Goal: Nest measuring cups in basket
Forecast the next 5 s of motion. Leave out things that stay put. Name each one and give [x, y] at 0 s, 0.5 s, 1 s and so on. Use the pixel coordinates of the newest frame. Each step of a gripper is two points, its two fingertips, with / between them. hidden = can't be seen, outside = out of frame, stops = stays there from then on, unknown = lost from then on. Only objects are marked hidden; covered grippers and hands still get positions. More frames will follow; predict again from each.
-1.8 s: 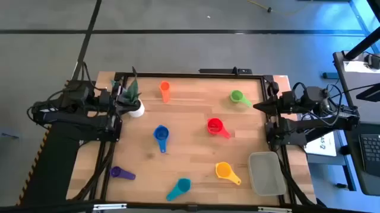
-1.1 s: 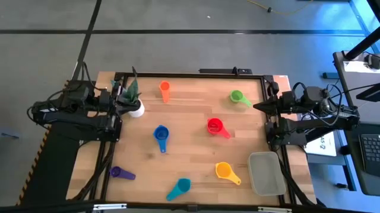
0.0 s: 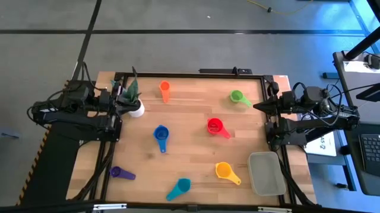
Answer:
blue measuring cup: [161, 137] [161, 137] [161, 137] [161, 137] [161, 137] [161, 137] [162, 137] [162, 137] [162, 137] [169, 134] [186, 125]
robot's left gripper: [139, 106]/[139, 108] [139, 106]/[139, 108] [139, 105]/[139, 106] [137, 99]/[137, 101] [146, 107]/[147, 111] [145, 121]/[146, 125] [156, 135]/[156, 139] [158, 138]/[157, 142] [157, 135]/[155, 139] [160, 138]/[159, 138] [182, 128]/[182, 128]
robot's right gripper: [252, 107]/[252, 107] [252, 107]/[252, 107] [253, 105]/[253, 105] [248, 106]/[248, 106] [235, 105]/[235, 105] [229, 108]/[229, 104] [230, 116]/[230, 111] [233, 126]/[231, 120] stops

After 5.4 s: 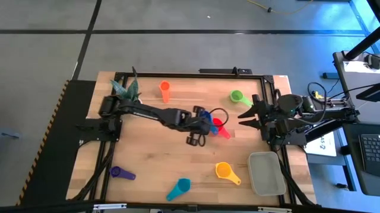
blue measuring cup: [208, 121] [218, 126] [218, 122] [217, 125] [216, 128] [217, 128] [216, 129] [213, 128] [207, 130] [201, 138] hidden
robot's left gripper: [204, 126]/[204, 126] [213, 130]/[213, 130] [214, 127]/[214, 127] [211, 128]/[211, 129] [211, 128]/[210, 132] [213, 126]/[212, 131] [212, 129]/[211, 134] [210, 130]/[209, 135] [200, 131]/[200, 133] [192, 143]/[192, 144] [189, 142]/[189, 143]
robot's right gripper: [239, 123]/[238, 118] [246, 123]/[245, 118] [247, 124]/[246, 119] [247, 125]/[246, 120] [247, 125]/[246, 120] [247, 126]/[246, 121] [246, 127]/[245, 122] [247, 128]/[246, 123] [247, 128]/[246, 123] [245, 132]/[244, 128] [244, 140]/[243, 135]

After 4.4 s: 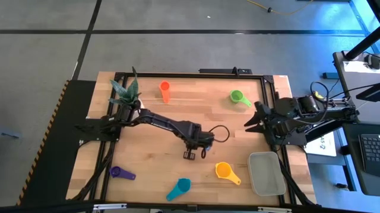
blue measuring cup: [201, 138] hidden hidden hidden [190, 133] stops
yellow measuring cup: [227, 173] [227, 173] [227, 173] [227, 173] [227, 173] [227, 173] [227, 173] [227, 173] [220, 164] [205, 144] [192, 131]
robot's left gripper: [194, 144]/[194, 144] [188, 143]/[188, 143] [190, 139]/[189, 143] [189, 129]/[188, 134] [187, 117]/[187, 123] [175, 126]/[174, 132] [166, 140]/[164, 146] stops
robot's right gripper: [245, 131]/[244, 127] [244, 139]/[242, 134] [245, 141]/[243, 136] [244, 141]/[243, 136] [240, 144]/[239, 139] [228, 158]/[227, 153] [225, 166]/[226, 161] [225, 166]/[226, 161] [222, 157]/[222, 157] [198, 127]/[198, 127] [187, 120]/[187, 120]

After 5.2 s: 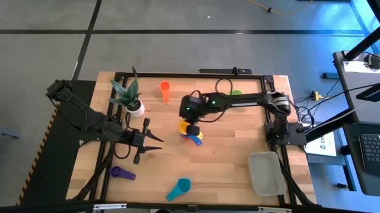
robot's left gripper: [164, 143]/[163, 148] [163, 144]/[162, 150] [163, 145]/[161, 151] [163, 145]/[161, 151] [162, 146]/[160, 152] [161, 146]/[160, 152] [161, 147]/[159, 153] [160, 145]/[159, 150] [170, 151]/[169, 155] [180, 147]/[179, 152] [188, 148]/[187, 153]
robot's right gripper: [185, 121]/[185, 121] [187, 123]/[187, 123] [188, 124]/[188, 120] [192, 126]/[193, 119] [205, 122]/[206, 116] [203, 131]/[205, 125] [199, 138]/[200, 132] [206, 133]/[208, 127] [205, 137]/[207, 130] [202, 137]/[204, 131] [200, 139]/[201, 133]

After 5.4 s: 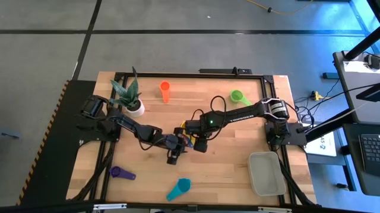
green measuring cup: [240, 98] [240, 98] [240, 98] [240, 98] [240, 98] [240, 98] [240, 98] [240, 99] [237, 106] [211, 118] [194, 126]
robot's left gripper: [188, 147]/[187, 151] [187, 147]/[186, 151] [188, 145]/[187, 149] [181, 154]/[179, 158] [167, 150]/[164, 155] [162, 145]/[160, 151] [162, 145]/[160, 151] [162, 145]/[160, 151] [162, 145]/[160, 151] [163, 143]/[161, 149] [163, 141]/[162, 147]
robot's right gripper: [199, 141]/[201, 134] [199, 139]/[201, 133] [199, 139]/[201, 133] [213, 118]/[215, 111] [228, 103]/[230, 97] [234, 103]/[238, 98] [234, 104]/[238, 99] [234, 104]/[236, 101] [233, 107]/[233, 107] [209, 120]/[209, 120] [186, 131]/[186, 131]

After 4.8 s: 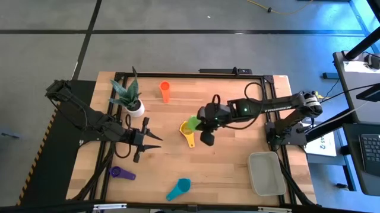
green measuring cup: [195, 126] [191, 126] [190, 128] [192, 131] [192, 131] [192, 131] [191, 133] stops
robot's right gripper: [195, 129]/[195, 129] [188, 127]/[188, 127] [188, 129]/[188, 129] [188, 132]/[188, 132] [186, 135]/[188, 131] [200, 130]/[203, 124] [207, 137]/[210, 131] [205, 136]/[208, 130] [205, 140]/[207, 134] [203, 128]/[205, 121] [193, 159]/[193, 152]

